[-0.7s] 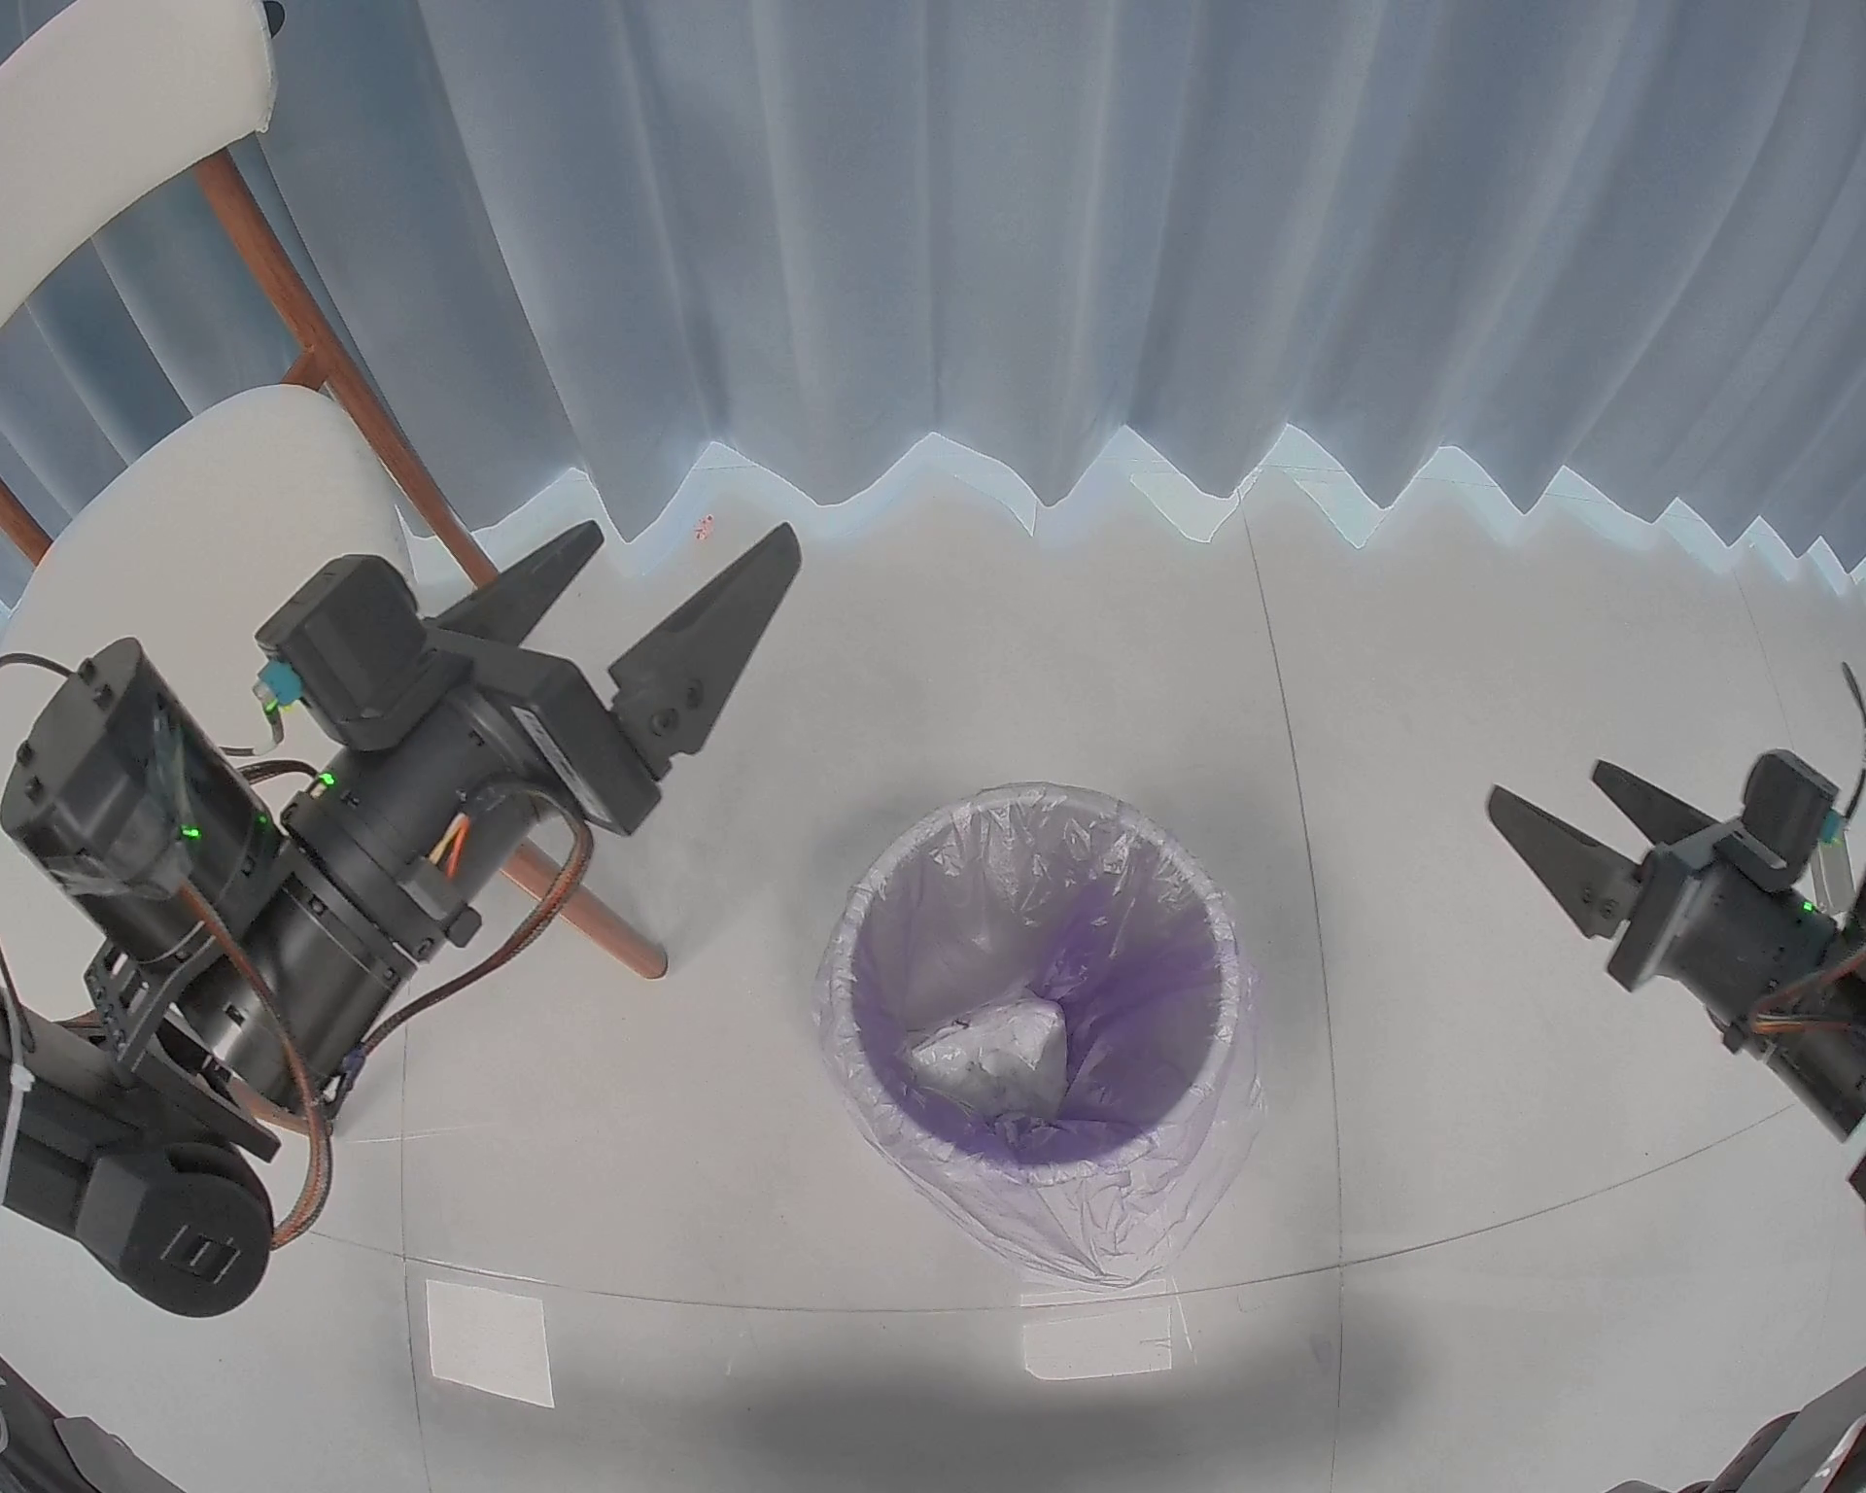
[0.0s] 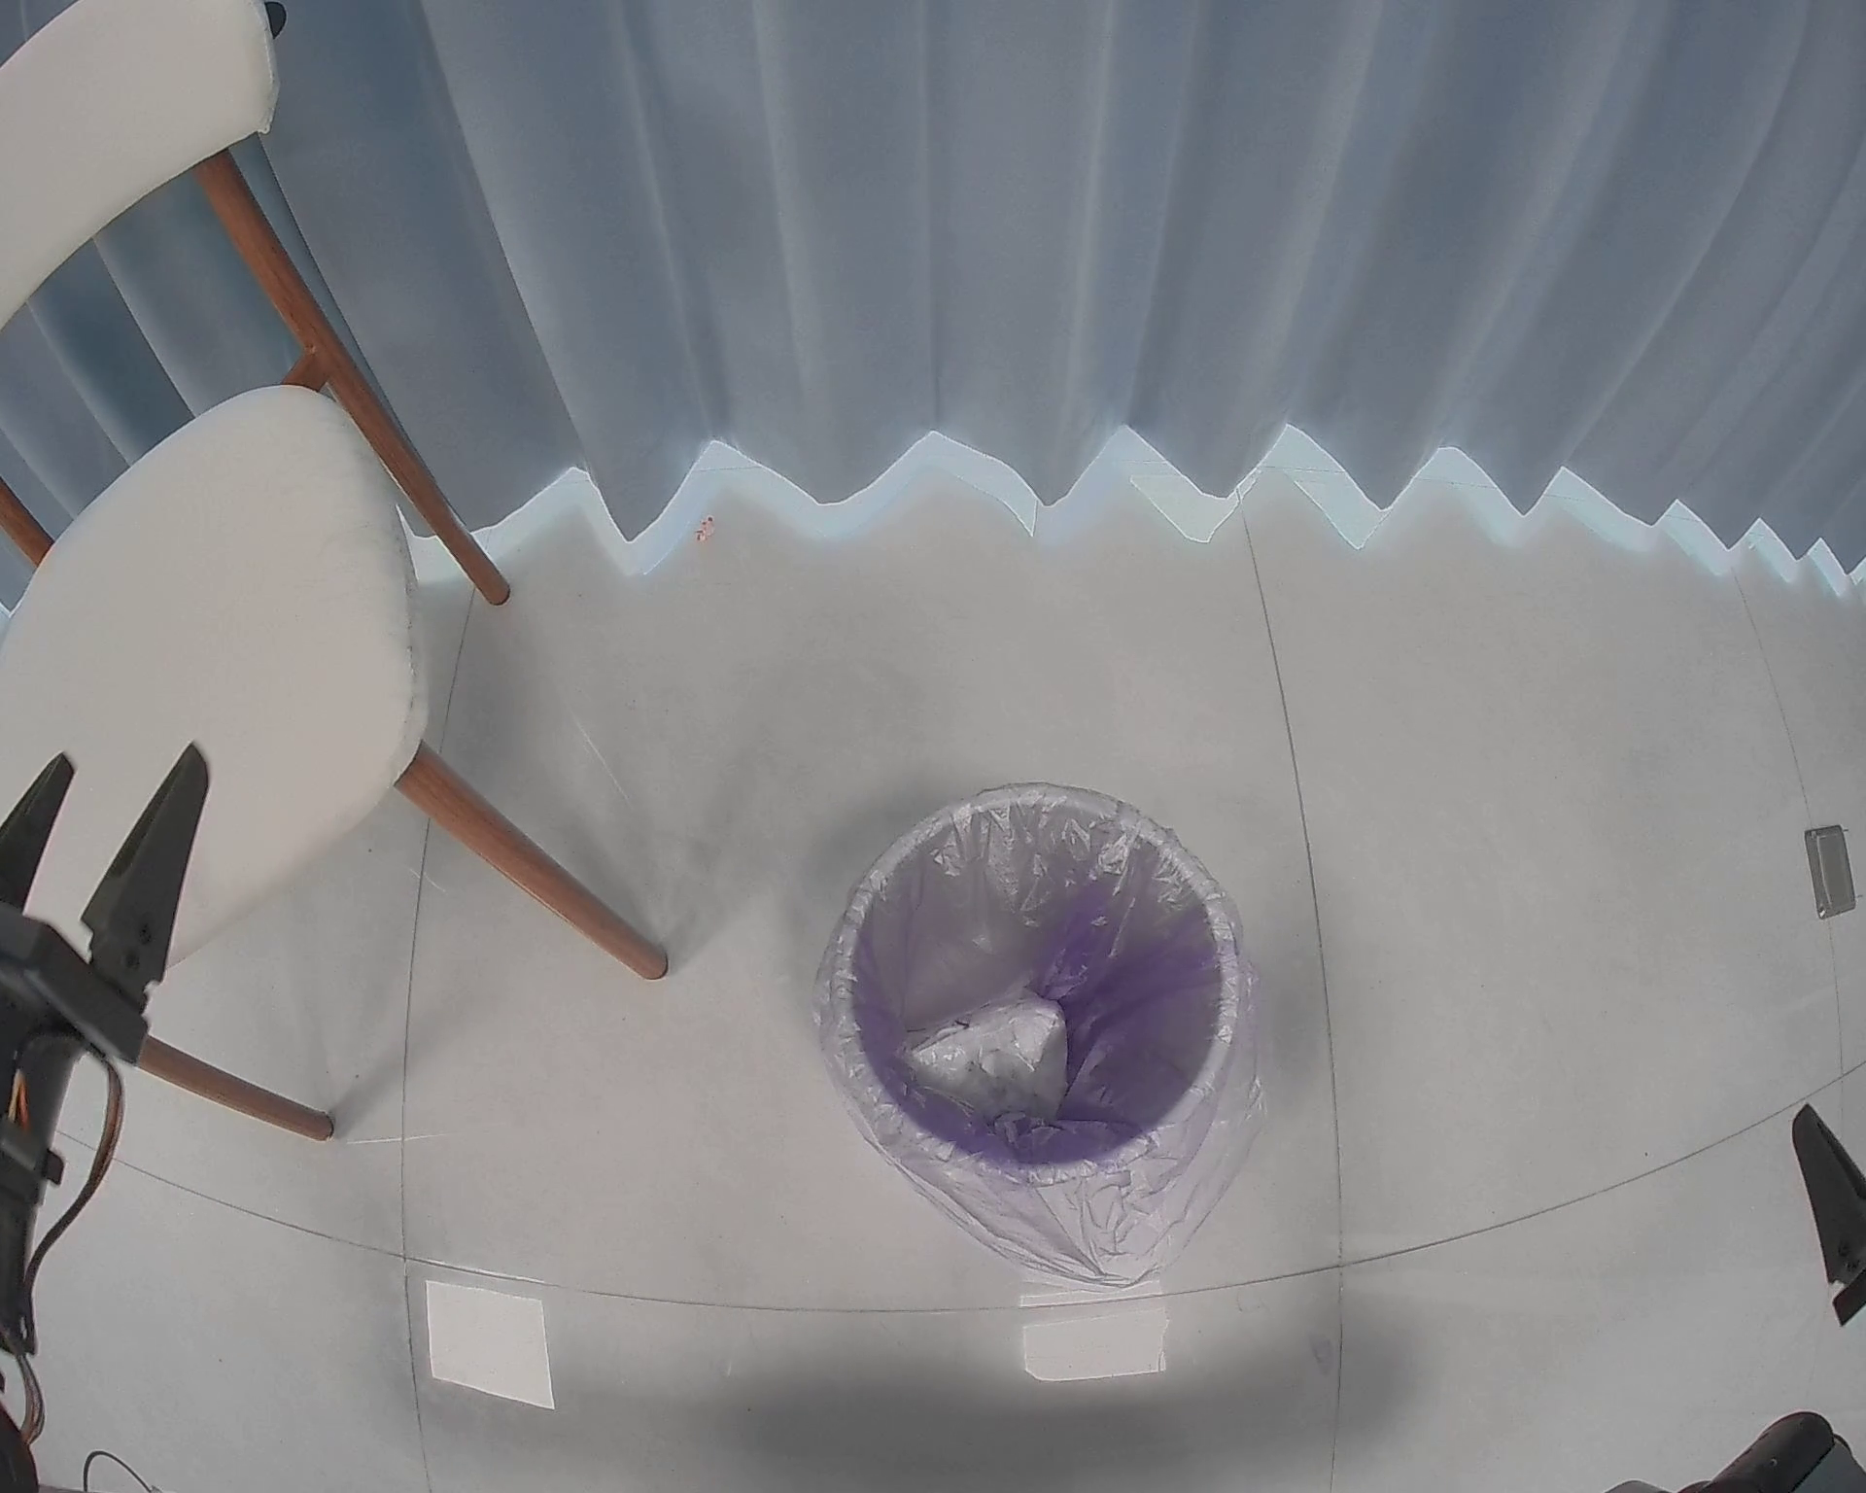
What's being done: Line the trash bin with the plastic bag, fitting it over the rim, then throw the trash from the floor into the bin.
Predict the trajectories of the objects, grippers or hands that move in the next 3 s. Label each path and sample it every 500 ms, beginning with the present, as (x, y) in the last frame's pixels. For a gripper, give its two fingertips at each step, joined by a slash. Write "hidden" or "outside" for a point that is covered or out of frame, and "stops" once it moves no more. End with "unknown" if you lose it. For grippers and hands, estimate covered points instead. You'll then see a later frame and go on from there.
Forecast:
robot's left gripper: (63, 769)/(188, 768) (76, 1184)/(214, 1248) (115, 1252)/(247, 1334) (96, 1257)/(221, 1324) (94, 1256)/(219, 1324) (99, 1250)/(240, 1343) (90, 1257)/(220, 1325)
robot's right gripper: (1806, 1117)/outside (1773, 1209)/outside (1725, 1271)/(1829, 1184) (1764, 1240)/(1862, 1184) stops

